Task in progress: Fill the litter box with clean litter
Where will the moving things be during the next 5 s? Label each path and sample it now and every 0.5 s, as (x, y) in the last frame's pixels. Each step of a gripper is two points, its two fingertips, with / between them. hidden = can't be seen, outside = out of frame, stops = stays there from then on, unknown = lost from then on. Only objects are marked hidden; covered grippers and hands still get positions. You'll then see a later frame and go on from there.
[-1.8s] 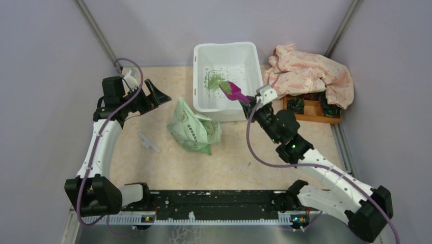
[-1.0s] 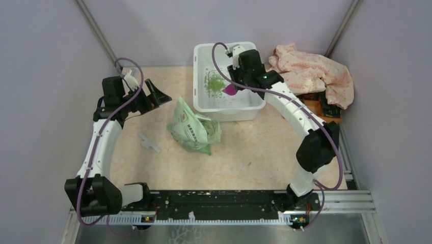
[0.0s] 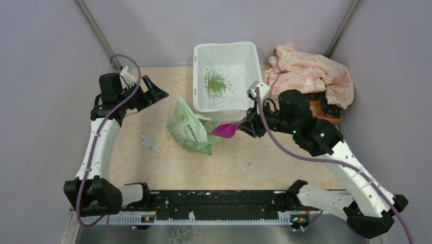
purple scoop: (230, 128) (225, 128) (215, 125) (211, 128) (206, 129) (200, 129) (205, 136) (212, 139) (217, 137) (220, 135) (223, 135)
robot's left gripper: (155, 101)/(167, 94) (172, 99)/(181, 101) (170, 99)/(184, 99) (160, 98)/(175, 95) (159, 100)/(174, 97) (159, 101)/(174, 98) stops
robot's right gripper: (237, 125)/(241, 121) (230, 125)/(233, 121) (212, 120)/(215, 116) (208, 126)/(210, 122) (202, 128)/(205, 124) (198, 127)/(201, 124) (206, 136)/(209, 133) (215, 141)/(218, 138) (220, 142)/(223, 138) (227, 138)/(230, 134) (231, 140)/(234, 137)

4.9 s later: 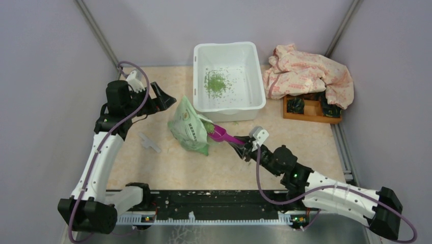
purple scoop: (223, 135) (225, 135) (225, 134) (225, 132) (226, 118) (227, 100) (229, 83) (229, 94) (229, 113) (228, 127) (218, 124)
robot's right gripper: (230, 140)/(233, 136) (234, 140)/(237, 137) (235, 140)/(238, 136) (234, 137)/(238, 133) (230, 128)/(234, 124) (240, 99)/(244, 97) (230, 78)/(235, 76) (236, 84)/(240, 82) (240, 104)/(244, 101) (232, 126)/(235, 122) (218, 121)/(221, 118)

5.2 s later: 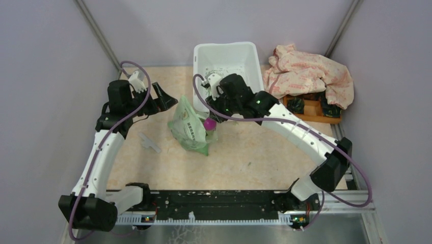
purple scoop: (213, 121) (209, 126) (207, 127) (204, 129) (202, 130) (201, 133) (207, 136) (215, 138) (221, 139) (226, 138) (230, 138)
robot's right gripper: (211, 117)/(214, 113) (205, 125)/(208, 121) (203, 126)/(206, 123) (203, 129)/(206, 126) (203, 130)/(206, 127) (201, 131)/(204, 128) (209, 139)/(212, 136) (220, 141)/(223, 138) (233, 144)/(236, 141) (237, 144)/(241, 140) (239, 142)/(243, 138)

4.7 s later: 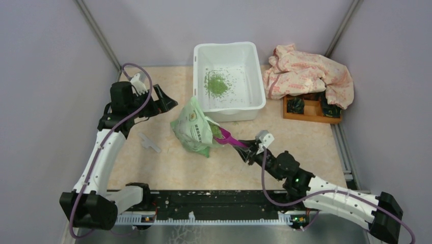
purple scoop: (228, 138) (231, 138) (232, 136) (231, 131) (228, 120) (225, 108) (227, 90) (230, 77) (245, 86) (268, 92) (277, 111)
robot's right gripper: (235, 143)/(238, 140) (238, 143)/(241, 139) (240, 142)/(243, 139) (240, 140)/(244, 136) (241, 134)/(245, 130) (231, 116)/(236, 112) (233, 89)/(238, 87) (230, 76)/(234, 74) (239, 88)/(243, 86) (275, 86)/(280, 85) (276, 103)/(281, 104)

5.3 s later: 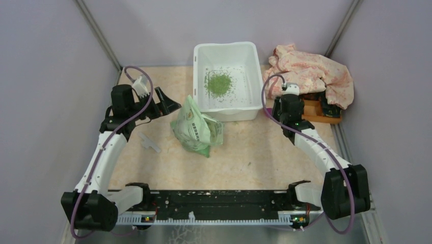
purple scoop: (273, 118) (270, 124) stops
green litter bag: (196, 129) (196, 129) (196, 129) (196, 129) (196, 129) (196, 130) (199, 128) (203, 134) stops
robot's left gripper: (168, 109)/(180, 105) (168, 111)/(180, 107) (166, 106)/(177, 102) (150, 102)/(158, 94) (154, 117)/(159, 108) (155, 118)/(159, 110) (156, 119)/(161, 114) (160, 128)/(164, 124) (168, 120)/(174, 118) (176, 112)/(189, 118) (187, 115)/(197, 123)
robot's right gripper: (274, 110)/(278, 111) (268, 118)/(281, 120) (247, 102)/(260, 98) (204, 99)/(215, 91) (188, 119)/(196, 110) (188, 113)/(189, 113) (184, 110)/(184, 109) (180, 127)/(184, 114) (230, 122)/(244, 105) (237, 135)/(250, 127) (229, 141)/(239, 131)

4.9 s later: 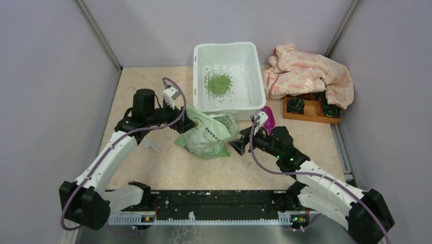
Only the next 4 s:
green litter bag: (206, 133) (205, 133) (199, 128) (195, 125) stops
robot's left gripper: (185, 115)/(196, 124) (190, 118)/(190, 118) (176, 112)/(176, 112) (177, 111)/(177, 111) (177, 111)/(177, 111) (180, 105)/(180, 105) (181, 100)/(181, 100) stops
robot's right gripper: (229, 141)/(239, 131) (229, 142)/(238, 133) (225, 140)/(233, 132) (218, 131)/(225, 123) (217, 125)/(218, 124) (225, 129)/(231, 119) (232, 138)/(241, 126) (225, 139)/(229, 125) (222, 140)/(223, 129)

